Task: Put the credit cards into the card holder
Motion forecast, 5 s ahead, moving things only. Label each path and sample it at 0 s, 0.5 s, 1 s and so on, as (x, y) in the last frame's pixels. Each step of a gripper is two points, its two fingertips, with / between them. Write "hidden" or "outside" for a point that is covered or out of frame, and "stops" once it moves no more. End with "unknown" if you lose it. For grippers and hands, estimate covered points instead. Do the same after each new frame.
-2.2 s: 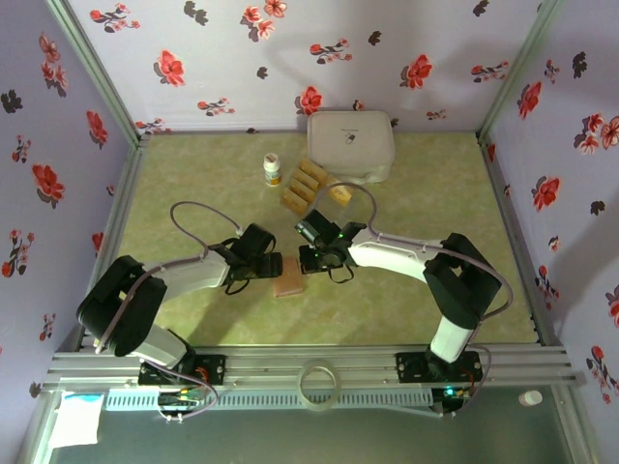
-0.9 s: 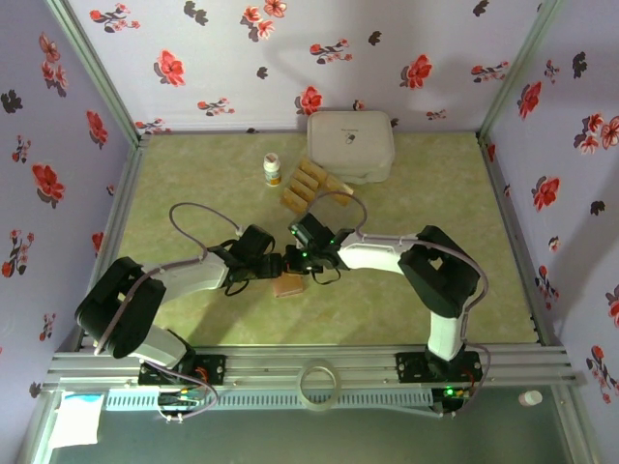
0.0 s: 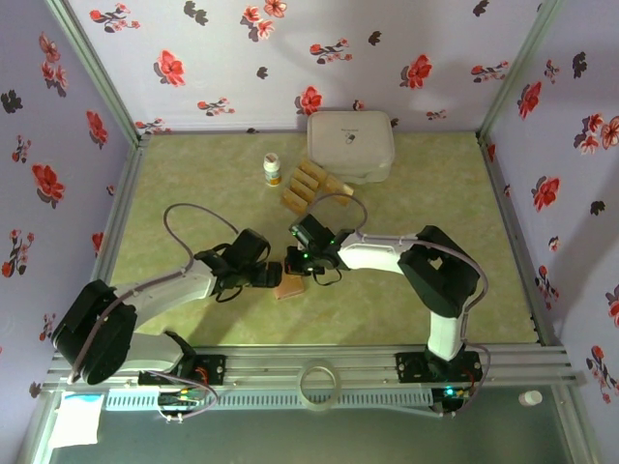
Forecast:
robot's left gripper: (245, 272)/(275, 273) (242, 281)/(272, 283) (242, 275)/(273, 278) (231, 257)/(264, 257) (238, 258)/(270, 260) (242, 261)/(273, 263) stops
robot's right gripper: (289, 268)/(289, 268) (293, 253)/(302, 253) (300, 260)/(307, 259) (292, 272)/(292, 272) (294, 281)/(294, 281) (294, 281)/(294, 281) (299, 253)/(308, 252) (302, 259)/(311, 257) (300, 262)/(305, 261) (303, 262)/(303, 262) (290, 263)/(290, 263)

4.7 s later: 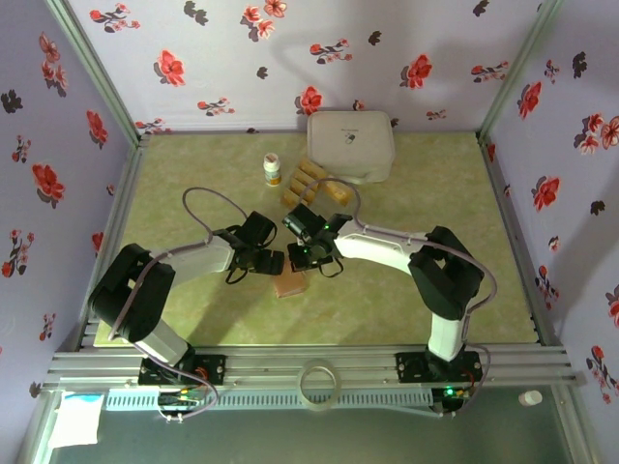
robot's right gripper: (300, 263)/(300, 263) (289, 264)/(289, 264) (290, 269)/(290, 269) (287, 268)/(292, 268) (293, 256)/(302, 255) (300, 259)/(310, 257) (301, 262)/(310, 260) (307, 264)/(307, 264) stops

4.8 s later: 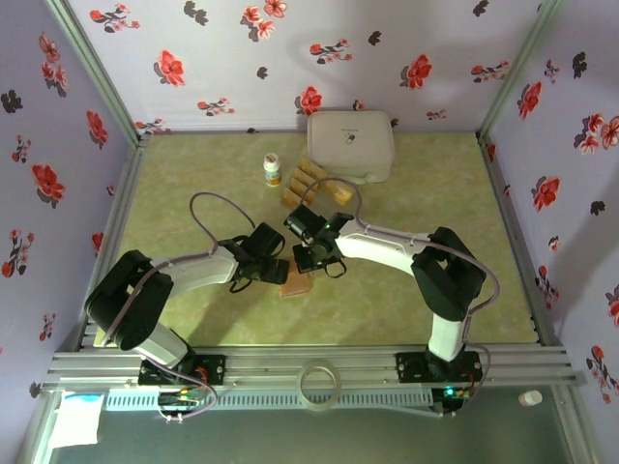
robot's right gripper: (308, 263)/(309, 263) (300, 263)/(300, 263) (297, 265)/(297, 265) (296, 267)/(296, 267) (296, 267)/(296, 267) (296, 267)/(296, 267) (293, 268)/(293, 268) (293, 269)/(293, 269) (290, 272)/(290, 272) (288, 275)/(288, 275) (281, 281)/(291, 277)

